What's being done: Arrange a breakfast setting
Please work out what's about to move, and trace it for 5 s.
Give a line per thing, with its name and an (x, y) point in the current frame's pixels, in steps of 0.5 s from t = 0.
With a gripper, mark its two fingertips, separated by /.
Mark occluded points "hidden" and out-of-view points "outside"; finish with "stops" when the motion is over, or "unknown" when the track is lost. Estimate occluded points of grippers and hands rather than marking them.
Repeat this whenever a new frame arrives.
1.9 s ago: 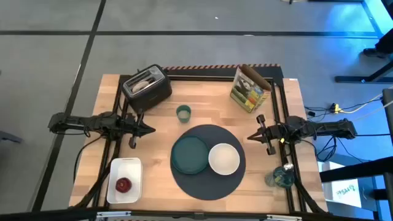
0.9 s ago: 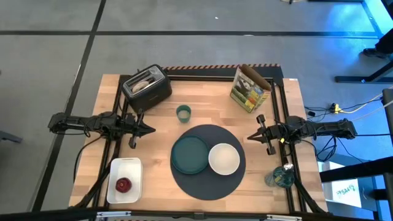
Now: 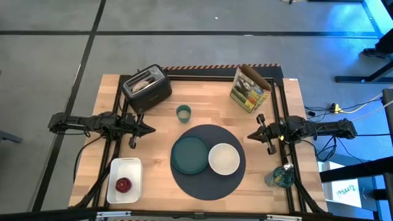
cereal box: (251, 88) (251, 88) (251, 88) (251, 88) (251, 88) (251, 88) (251, 88) (251, 88) (251, 87) (243, 85) (227, 87)
robot's left gripper: (156, 131)/(156, 131) (156, 129)/(156, 129) (149, 111)/(149, 111) (153, 103)/(153, 103) (164, 95)/(164, 97) (172, 79)/(175, 86) (173, 81)/(178, 89) (176, 84)/(180, 92) (177, 85)/(181, 93) (185, 84)/(188, 94) (189, 79)/(191, 95)
robot's right gripper: (248, 138)/(248, 138) (248, 120)/(248, 120) (256, 109)/(254, 108) (263, 89)/(264, 84) (270, 77)/(280, 71) (257, 79)/(269, 72) (251, 81)/(263, 74) (250, 85)/(259, 79) (252, 91)/(253, 90) (250, 85)/(250, 85) (243, 90)/(243, 90)

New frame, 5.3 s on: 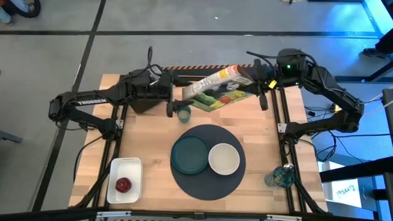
cereal box: (220, 88) (216, 89) (208, 101) (195, 120) (200, 130) (204, 141) (204, 140) (204, 141) stops
robot's left gripper: (193, 84)/(194, 101) (197, 90)/(198, 104) (185, 100)/(184, 110) (176, 114)/(173, 124) (183, 116)/(178, 126) (188, 122)/(182, 130) (189, 120)/(183, 127) (189, 119)/(183, 126) (189, 123)/(182, 129) stops
robot's right gripper: (237, 88)/(237, 88) (233, 89)/(233, 89) (241, 88)/(240, 77) (250, 75)/(255, 64) (249, 79)/(254, 70) (251, 85)/(257, 78) stops

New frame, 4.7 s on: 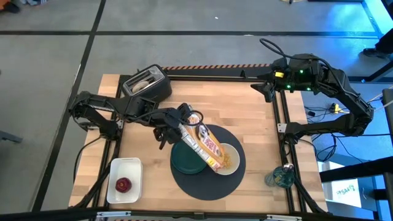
cereal box: (201, 142) (202, 143) (202, 144) (203, 146) (205, 143) (205, 141) (204, 139) (202, 138) (197, 134) (193, 130) (189, 110)
robot's left gripper: (189, 122)/(182, 128) (189, 123)/(182, 128) (188, 123)/(181, 129) (186, 126)/(180, 134) (185, 127)/(180, 137) (183, 129)/(180, 138) (185, 128)/(182, 138) (181, 127)/(178, 136) (180, 128)/(177, 138) (175, 122)/(172, 132) (170, 101)/(168, 113)
robot's right gripper: (251, 85)/(257, 77) (251, 85)/(257, 77) (251, 85)/(257, 77) (251, 85)/(257, 77) (251, 85)/(257, 78) (249, 86)/(254, 78) (249, 86)/(254, 78) (249, 84)/(254, 75) (249, 83)/(254, 74) (249, 82)/(254, 73) (268, 71)/(268, 59)

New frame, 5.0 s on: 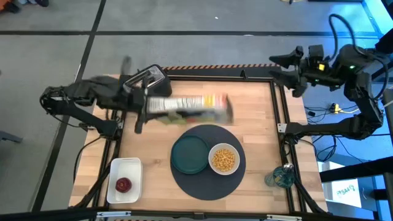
cereal box: (189, 110) (193, 83) (193, 80) (195, 79) (204, 82) (221, 90) (227, 95) (233, 88) (246, 82) (253, 86) (260, 89)
robot's left gripper: (170, 101)/(168, 113) (172, 80)/(173, 91) (172, 78)/(173, 87) (172, 77)/(173, 86) (183, 81)/(185, 90) (201, 94)/(204, 103) (206, 101)/(210, 113) (194, 88)/(200, 102) (187, 87)/(193, 100) (183, 79)/(190, 92) (180, 76)/(187, 90)
robot's right gripper: (268, 71)/(268, 59) (261, 69)/(261, 56) (234, 82)/(231, 68) (228, 80)/(225, 67) (226, 79)/(226, 79) (238, 88)/(238, 88) (242, 92)/(242, 92) (242, 82)/(242, 82) (251, 79)/(251, 79) (259, 84)/(259, 84) (255, 88)/(263, 82)

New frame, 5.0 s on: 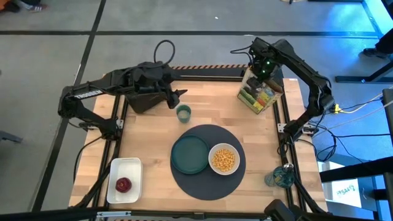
bagel half: hidden hidden hidden (142, 87) (142, 87) (142, 87) (141, 85) (144, 78) (160, 78) (170, 83) (177, 91)
robot's left gripper: (180, 76)/(187, 90) (179, 79)/(186, 92) (183, 97)/(190, 108) (154, 78)/(161, 87) (140, 78)/(144, 82) (136, 83)/(140, 87) (137, 85)/(138, 86) (136, 74)/(136, 74) (152, 75)/(152, 75) (162, 79)/(162, 79) (164, 80)/(164, 83)
robot's right gripper: (255, 88)/(263, 82) (250, 65)/(260, 58) (221, 80)/(227, 68) (211, 89)/(216, 77) (209, 91)/(214, 79) (209, 90)/(214, 79) (209, 88)/(215, 78) (187, 86)/(192, 78) (175, 83)/(181, 78) (175, 81)/(179, 79) (183, 90)/(183, 90)

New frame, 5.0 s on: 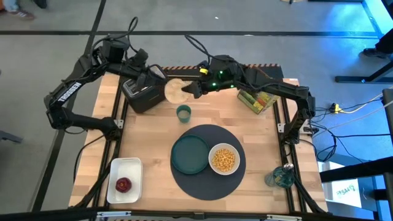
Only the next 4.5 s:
bagel half: (177, 91) (180, 114) (183, 137) (184, 144) (188, 146) (190, 152) (187, 154) (184, 154) stops
robot's left gripper: (164, 80)/(164, 83) (163, 101)/(163, 107) (169, 119)/(169, 125) (177, 132)/(177, 138) (183, 144)/(183, 145) (185, 152)/(185, 152) (182, 154)/(183, 154) (175, 152)/(176, 153) (167, 145)/(170, 148) (124, 176)/(128, 180)
robot's right gripper: (183, 90)/(183, 90) (189, 110)/(189, 110) (186, 134)/(186, 134) (187, 140)/(187, 140) (191, 143)/(191, 143) (197, 142)/(199, 137) (198, 139)/(202, 132) (198, 138)/(202, 131) (202, 123)/(207, 115) (209, 115)/(213, 107)

